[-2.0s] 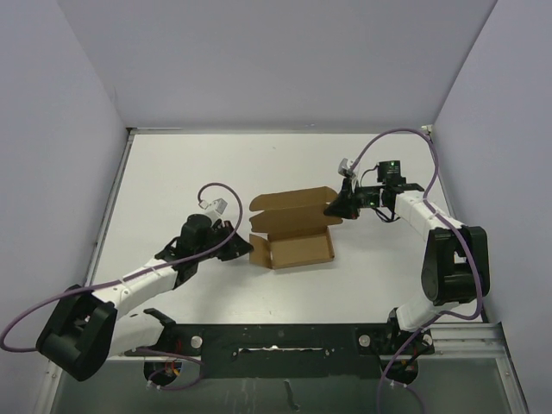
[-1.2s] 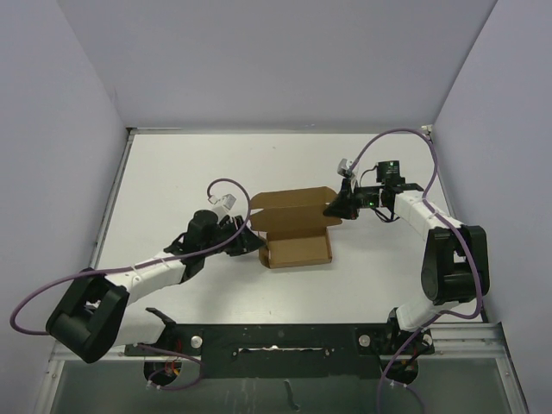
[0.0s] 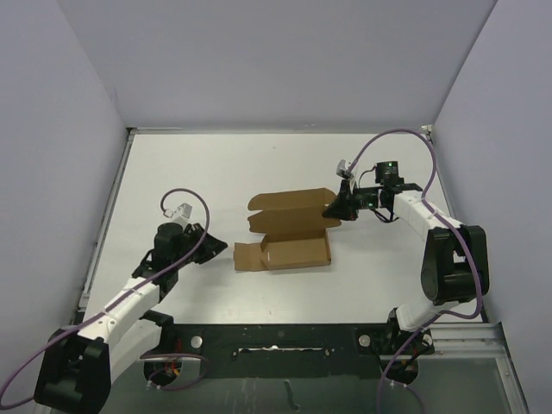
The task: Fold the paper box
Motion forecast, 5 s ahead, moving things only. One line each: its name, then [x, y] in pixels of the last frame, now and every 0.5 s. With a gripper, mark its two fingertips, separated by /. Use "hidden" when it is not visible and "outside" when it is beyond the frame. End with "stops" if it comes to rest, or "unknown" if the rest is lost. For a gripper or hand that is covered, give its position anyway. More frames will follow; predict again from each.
robot's left gripper: [225, 245]/[226, 244] [234, 260]/[236, 260] [249, 256]/[253, 255] [258, 254]/[265, 252] [264, 253]/[272, 249] [264, 257]/[275, 253] [262, 254]/[272, 251] [263, 253]/[265, 253] [261, 250]/[264, 250] [255, 251]/[269, 251] [258, 245]/[270, 246]

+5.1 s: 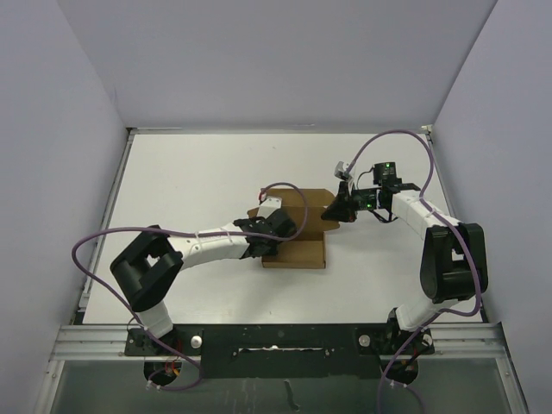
small blue cube: hidden hidden hidden hidden [388, 185] [388, 185] [388, 185] [388, 185] [388, 185] hidden [371, 184]
robot's left gripper: [261, 245]/[267, 246] [258, 245]/[271, 247] [245, 198]/[267, 204] [226, 200]/[249, 209] [212, 194]/[238, 200] [206, 192]/[233, 195] [205, 191]/[231, 194] [205, 192]/[232, 194] [205, 191]/[231, 194] [204, 192]/[230, 194] [211, 191]/[235, 196]
robot's right gripper: [321, 216]/[321, 215] [321, 216]/[321, 215] [325, 216]/[328, 206] [362, 201]/[372, 184] [382, 193]/[400, 183] [382, 179]/[405, 178] [381, 183]/[396, 183] [382, 187]/[394, 186] [385, 186]/[394, 185] [385, 183]/[392, 180] [369, 189]/[374, 183]

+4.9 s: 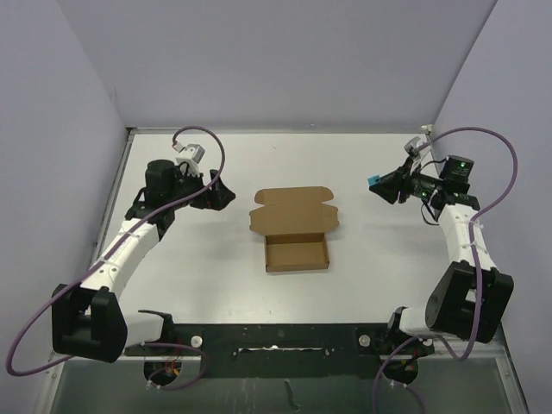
small blue cube: [374, 181] [348, 205] [318, 239] [310, 250] [310, 256] stops
robot's left gripper: [210, 190]/[234, 195] [213, 192]/[236, 200] [213, 192]/[236, 201] [209, 191]/[233, 198] [210, 190]/[234, 197] [214, 199]/[236, 208] [212, 193]/[236, 208] [225, 200]/[247, 216] [232, 201]/[249, 204] [237, 214]/[255, 215] [247, 208]/[258, 209]
robot's right gripper: [371, 186]/[376, 181] [346, 212]/[348, 203] [317, 247]/[315, 237] [311, 259]/[309, 250] [314, 260]/[310, 236] [317, 249]/[315, 221] [318, 233]/[322, 203] [330, 215]/[342, 191] [332, 214]/[342, 196] [335, 213]/[345, 201] [333, 209]/[341, 204]

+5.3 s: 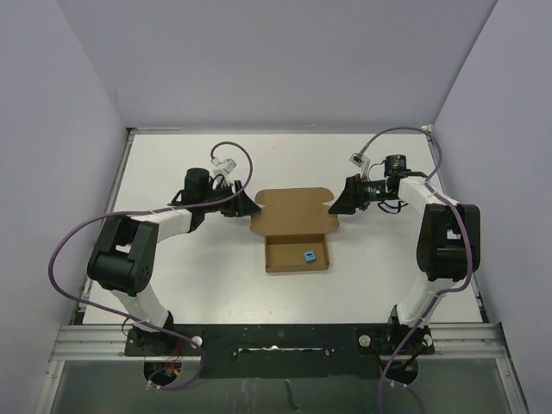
brown cardboard box: [295, 228] [295, 228] [298, 230] [299, 230] [300, 225] [296, 217] [291, 202] [289, 195] [291, 197] [292, 198] [294, 203]
small blue cube: [310, 256] [310, 256] [310, 260] [313, 259] [315, 253] [311, 243] [305, 229] [302, 220] [307, 222] stops
robot's left gripper: [252, 208]/[260, 209] [260, 212]/[261, 212] [264, 212]/[264, 213] [264, 214]/[265, 214] [266, 211]/[268, 211] [262, 206]/[263, 206] [262, 193]/[263, 194] [260, 182]/[261, 183] [260, 189]/[262, 189] [261, 194]/[264, 194] [263, 198]/[265, 198]
robot's right gripper: [329, 211]/[337, 207] [330, 210]/[336, 207] [331, 211]/[334, 209] [333, 213]/[335, 212] [330, 210]/[331, 210] [320, 203]/[322, 202] [319, 187]/[320, 186] [314, 182]/[315, 181] [314, 183]/[315, 182] [315, 185]/[316, 184] [317, 192]/[318, 191]

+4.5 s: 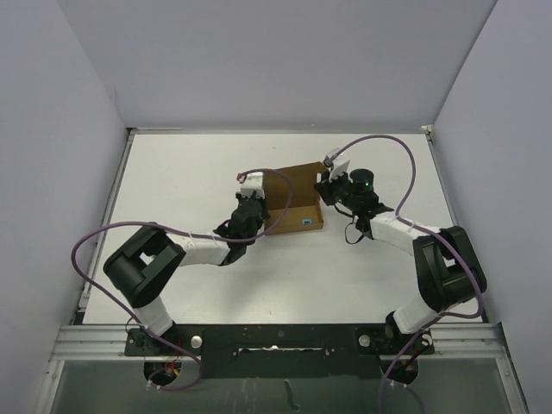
brown cardboard box: [292, 198] [294, 204] [295, 209] [295, 212] [296, 215] [297, 217] [297, 219] [297, 221] [296, 223] [296, 224] [292, 226]
robot's left gripper: [261, 194]/[264, 194] [263, 198]/[265, 198] [263, 204]/[266, 204] [263, 209]/[266, 209] [265, 213]/[267, 213] [265, 216]/[268, 217] [266, 219]/[268, 219] [267, 219]/[273, 221] [261, 222]/[273, 226] [259, 194]/[270, 197] [277, 208]/[286, 210]
robot's right gripper: [315, 185]/[316, 184] [317, 192]/[319, 191] [318, 200]/[320, 199] [319, 205]/[321, 204] [321, 208]/[322, 207] [321, 212]/[323, 211] [321, 217]/[323, 215] [323, 217]/[325, 216] [324, 217]/[326, 215] [324, 217]/[326, 215] [320, 221]/[323, 219]

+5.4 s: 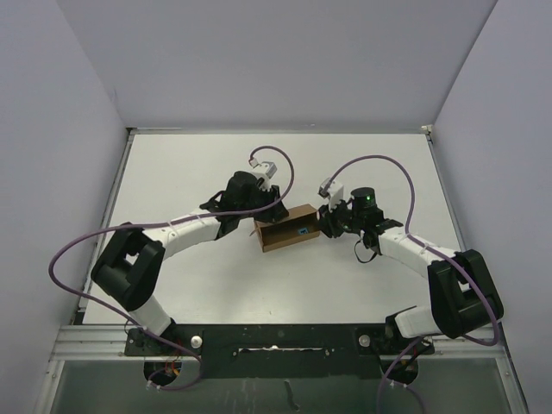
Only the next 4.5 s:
brown cardboard box: [288, 228] [288, 228] [288, 229] [289, 230] [291, 231] [292, 232] [292, 234] [292, 235] [293, 236] [296, 237]
robot's left gripper: [278, 211]/[287, 213] [278, 213]/[287, 215] [278, 215]/[286, 217] [278, 216]/[287, 218] [278, 219]/[286, 221] [272, 229]/[278, 230] [269, 239]/[274, 239] [258, 237]/[270, 239] [246, 246]/[263, 242] [252, 246]/[268, 237]
robot's right gripper: [315, 225]/[319, 221] [323, 233]/[328, 226] [337, 211]/[339, 208] [312, 208]/[313, 206] [311, 222]/[312, 221] [311, 225]/[312, 224] [311, 229]/[312, 227] [315, 223]/[321, 217] [316, 227]/[319, 226] [319, 224]/[320, 225]

